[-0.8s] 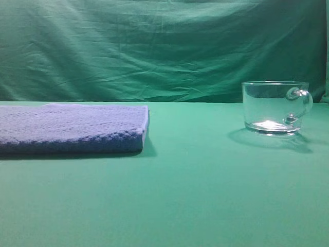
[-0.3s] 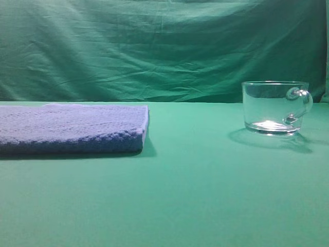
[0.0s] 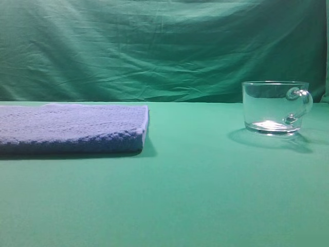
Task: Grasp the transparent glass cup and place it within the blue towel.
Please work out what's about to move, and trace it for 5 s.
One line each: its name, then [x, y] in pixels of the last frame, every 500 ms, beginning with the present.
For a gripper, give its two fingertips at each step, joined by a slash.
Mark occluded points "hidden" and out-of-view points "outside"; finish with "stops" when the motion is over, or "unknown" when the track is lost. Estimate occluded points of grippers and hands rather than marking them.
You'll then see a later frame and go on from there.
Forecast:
transparent glass cup: [275, 108] [275, 108] [275, 108] [275, 108] [275, 108] [275, 108] [274, 107] [262, 101] [191, 53] [98, 81] [76, 96]
black robot gripper: outside outside outside outside outside outside [283, 84]/[323, 86] [279, 109]/[294, 108] [208, 52]/[219, 53] [115, 82]/[125, 81] [83, 97]/[111, 94]

